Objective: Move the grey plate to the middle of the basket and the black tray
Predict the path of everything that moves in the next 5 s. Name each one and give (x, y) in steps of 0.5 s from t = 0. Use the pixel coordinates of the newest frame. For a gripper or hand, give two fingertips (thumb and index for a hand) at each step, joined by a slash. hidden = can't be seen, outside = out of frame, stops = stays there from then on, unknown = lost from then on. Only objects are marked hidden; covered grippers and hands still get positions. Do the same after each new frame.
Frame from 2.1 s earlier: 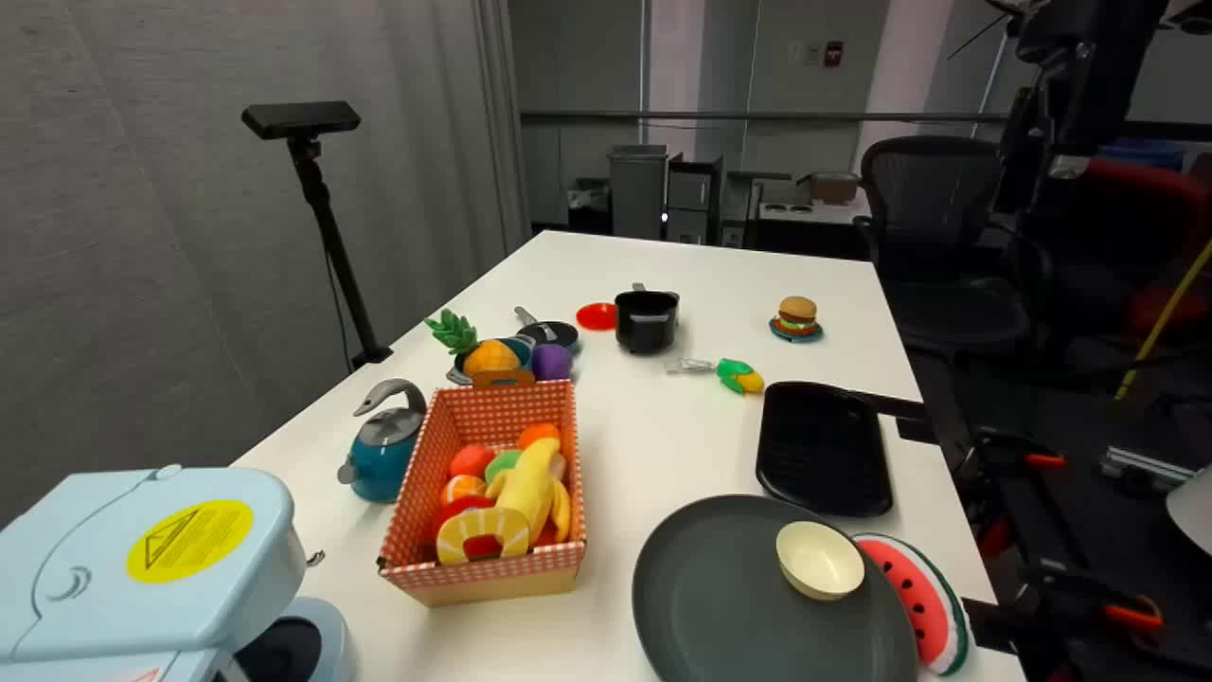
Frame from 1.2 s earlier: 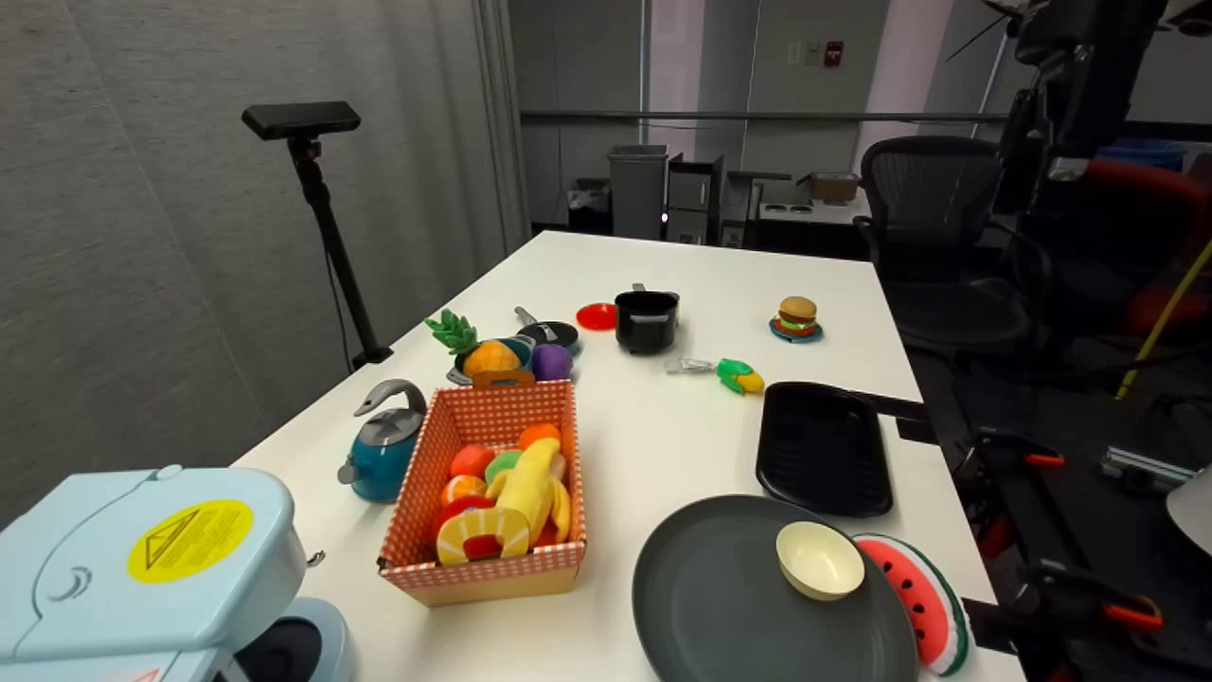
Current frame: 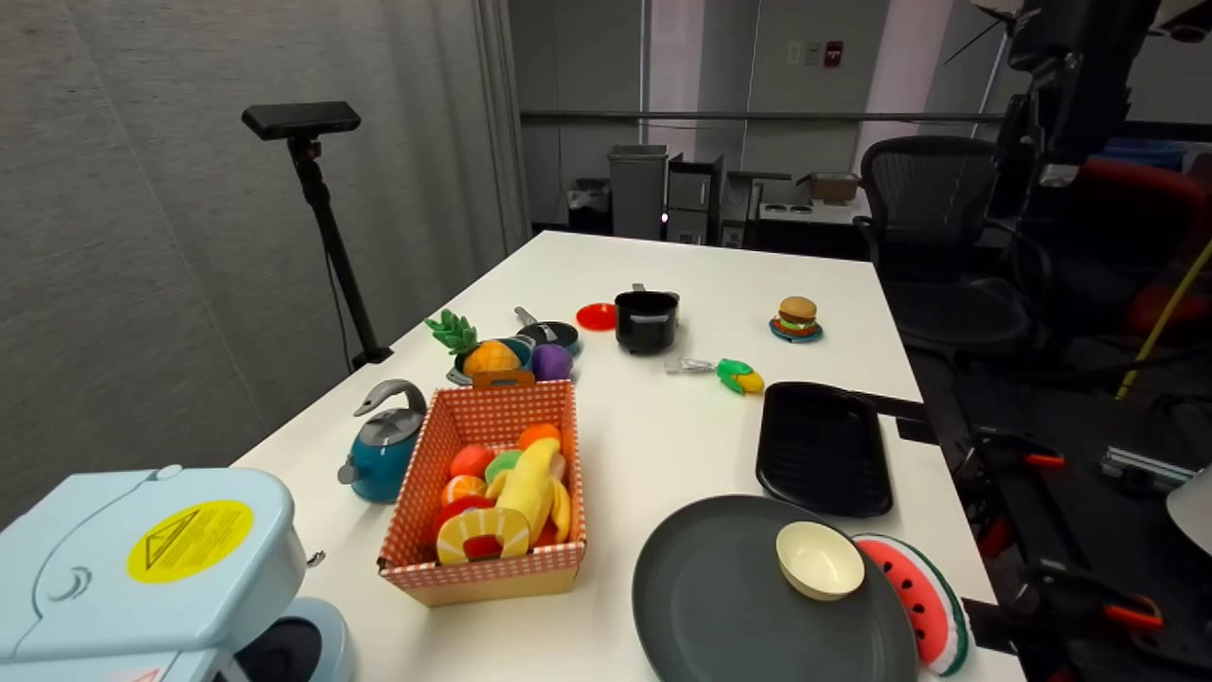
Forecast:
black robot gripper: (990, 214)/(1008, 220) (941, 232)/(959, 242) (904, 264)/(925, 283) (881, 316)/(900, 357) (862, 373)/(883, 428) (857, 398)/(885, 457) (857, 410)/(897, 470) (851, 414)/(902, 472) (846, 423)/(902, 483) (835, 468)/(896, 541) (837, 510)/(896, 592)

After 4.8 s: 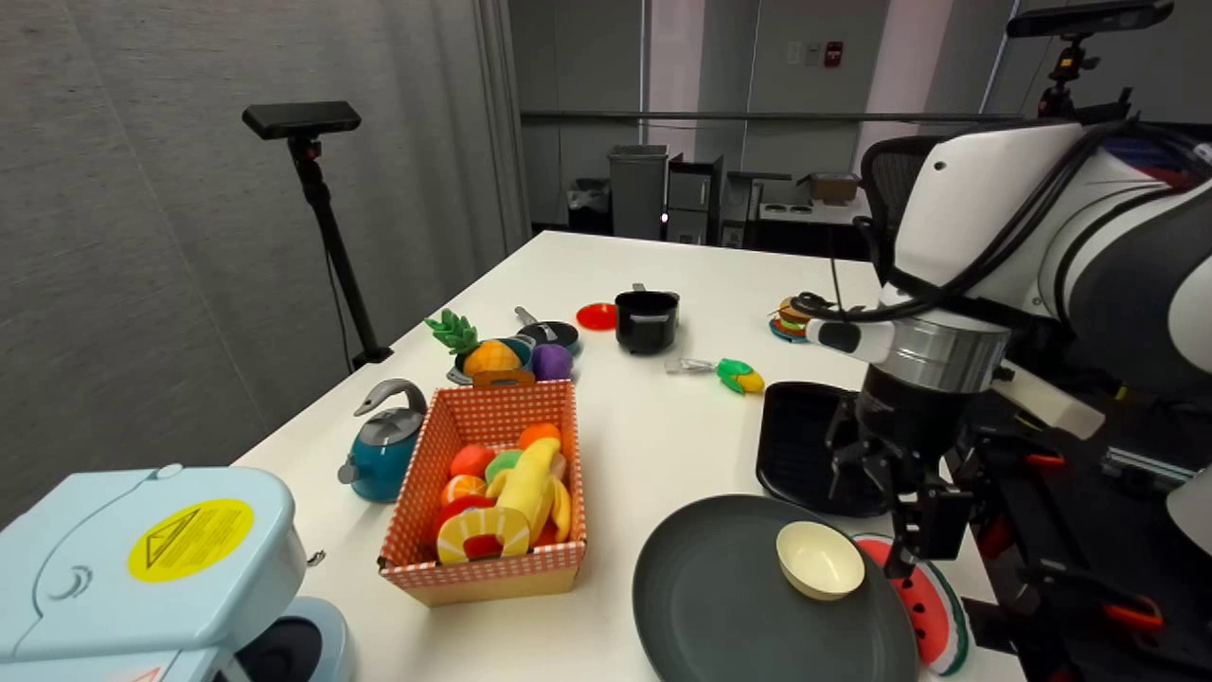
grey plate: (775, 610) (775, 610) (775, 610) (775, 610) (782, 608) (739, 581) (702, 552) (669, 510) (661, 491) (661, 480) (665, 441)
small cream bowl: (820, 561) (820, 561) (828, 559) (819, 556) (795, 540) (742, 508) (714, 484) (689, 449) (676, 432) (668, 424) (657, 390)
white VR controller: hidden hidden hidden hidden hidden hidden hidden (1078, 257) (1093, 224) (1138, 181) (1170, 161)
black robot gripper: (835, 494)/(896, 576) (839, 533)/(896, 615) (839, 551)/(896, 637) (811, 547)/(855, 630) (788, 536)/(816, 612) (739, 504)/(747, 572) (713, 482)/(710, 547) (683, 452)/(670, 513) (661, 438)/(642, 493) (645, 426)/(623, 473) (631, 360)/(617, 385)
operator's hand: outside outside outside outside outside outside outside (1080, 253)/(1048, 259) (1091, 218)/(1059, 220) (1137, 177)/(1105, 173) (1172, 155)/(1144, 161)

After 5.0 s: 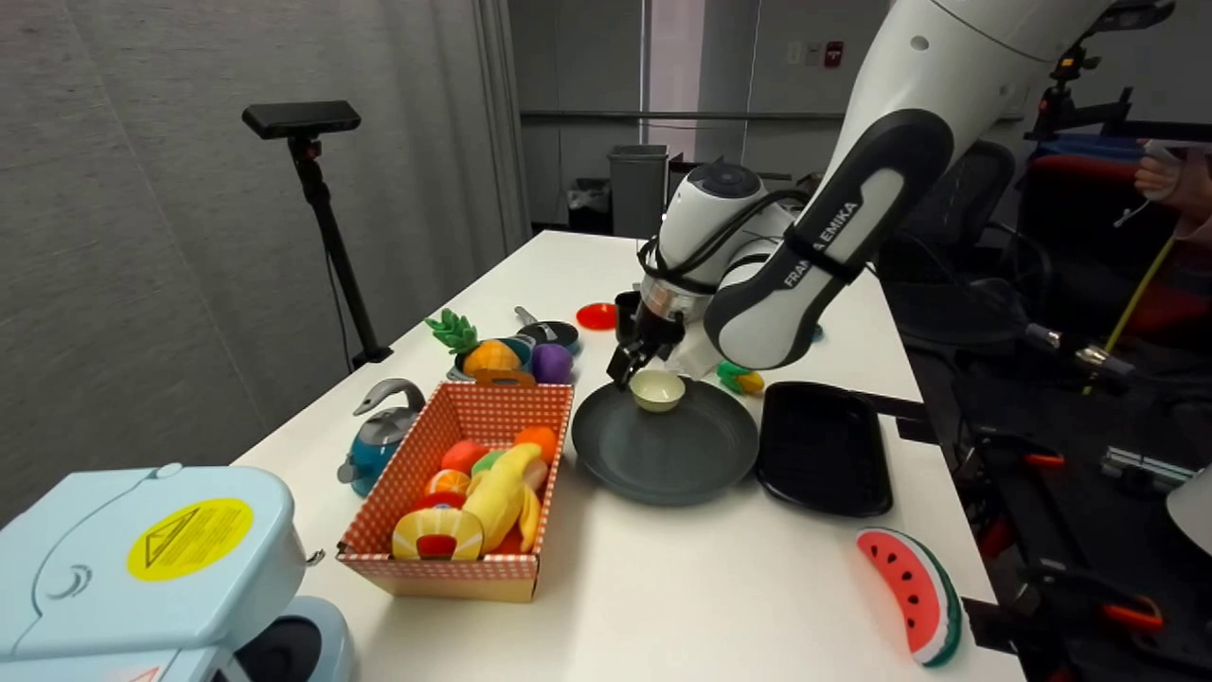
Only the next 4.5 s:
white VR controller: (1170, 161) (1201, 144) hidden hidden hidden hidden hidden hidden hidden hidden
black robot gripper: (631, 360)/(617, 385) (626, 336)/(619, 361) (620, 323)/(622, 346) stops
operator's hand: (1172, 155)/(1144, 161) (1199, 148)/(1170, 153) outside outside outside outside outside outside outside outside

